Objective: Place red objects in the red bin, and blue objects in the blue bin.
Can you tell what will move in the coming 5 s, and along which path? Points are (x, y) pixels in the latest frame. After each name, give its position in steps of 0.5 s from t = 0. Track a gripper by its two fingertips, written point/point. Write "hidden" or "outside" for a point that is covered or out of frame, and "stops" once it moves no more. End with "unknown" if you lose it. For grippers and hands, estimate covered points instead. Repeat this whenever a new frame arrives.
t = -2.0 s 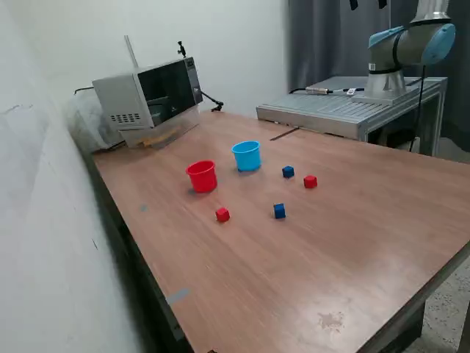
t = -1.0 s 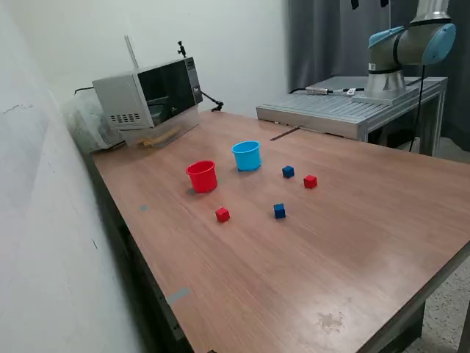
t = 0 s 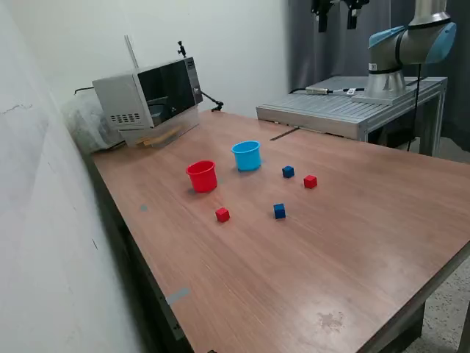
blue cube: (288, 172) (288, 172) (288, 172) (288, 172) (288, 172) (288, 172) (287, 168) (279, 148) (254, 128) (244, 135) hidden
gripper: (323, 33)/(350, 30) (306, 100)/(328, 105) (288, 136)/(305, 146) (286, 153)/(303, 163) (283, 160)/(301, 170) (286, 168)/(294, 172) (288, 172)/(288, 172) (282, 144)/(282, 144) (256, 123)/(256, 123) (240, 129)/(240, 129) (237, 121)/(249, 128)

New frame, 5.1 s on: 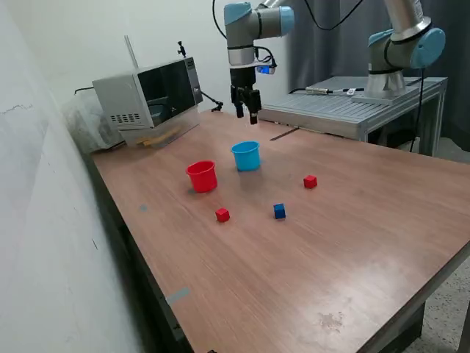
red cube: (310, 182) (310, 182) (310, 182) (310, 182) (310, 182) (309, 182) (309, 168) (287, 136) (232, 129) (206, 145) hidden
gripper: (240, 119)/(253, 125) (285, 95)/(310, 98) (299, 128)/(327, 131) (299, 155)/(326, 161) (299, 169)/(324, 176) (302, 178)/(312, 181) (310, 175)/(310, 175) (306, 122)/(306, 122) (236, 123)/(236, 123) (203, 147)/(203, 147) (203, 157)/(203, 157)

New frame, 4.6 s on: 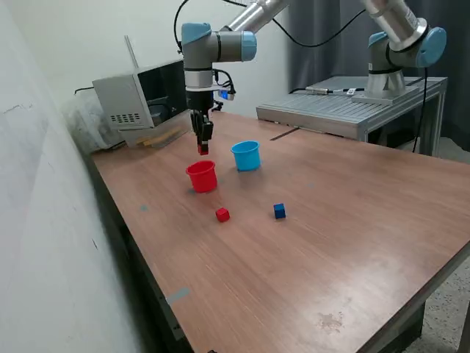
red cube: (222, 215) (222, 215) (222, 215) (222, 215) (222, 215) (222, 215) (222, 215) (222, 215) (222, 215) (222, 215) (218, 190)
gripper: (202, 150)/(202, 150) (203, 157)/(203, 157) (199, 141)/(207, 150) (233, 86)/(249, 90) (270, 66)/(295, 66) (243, 129)/(264, 136) (227, 182)/(247, 194) (216, 195)/(235, 207) (213, 202)/(231, 216) (222, 218)/(222, 218) (218, 205)/(218, 205)

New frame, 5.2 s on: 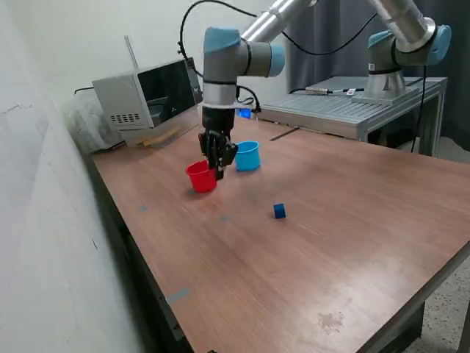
red cube: (216, 174) (200, 139) hidden hidden hidden hidden hidden hidden hidden hidden hidden
gripper: (216, 178)/(216, 178) (199, 142)/(199, 142) (198, 149)/(198, 149) (201, 155)/(201, 155) (201, 144)/(212, 153) (231, 100)/(249, 105) (273, 84)/(293, 86) (273, 139)/(289, 149) (276, 185)/(291, 201) (275, 197)/(290, 214) (271, 203)/(286, 221)

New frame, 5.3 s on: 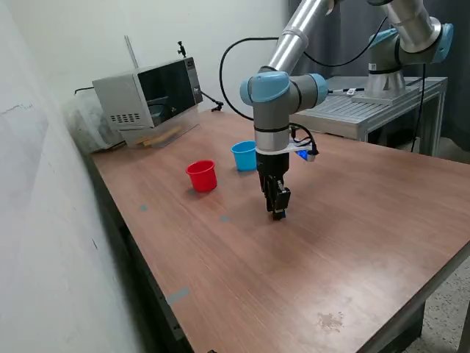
blue cube: (279, 211) (273, 192) (259, 151) (238, 137) (235, 136) (242, 136) hidden hidden hidden hidden hidden
gripper: (275, 216)/(275, 216) (267, 197)/(267, 197) (262, 151)/(262, 151) (227, 140)/(227, 140) (231, 141)/(231, 141) (238, 140)/(238, 140) (242, 139)/(242, 139) (242, 122)/(245, 132) (279, 66)/(292, 71) (328, 20)/(350, 20) (349, 14)/(373, 15)

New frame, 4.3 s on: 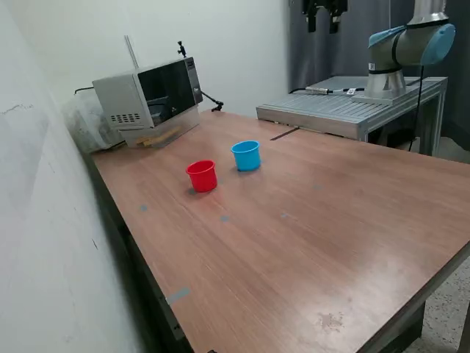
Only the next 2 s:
gripper: (313, 31)/(334, 32) (342, 15)/(365, 15) (357, 14)/(383, 15) (354, 15)/(379, 16) (353, 15)/(378, 16)

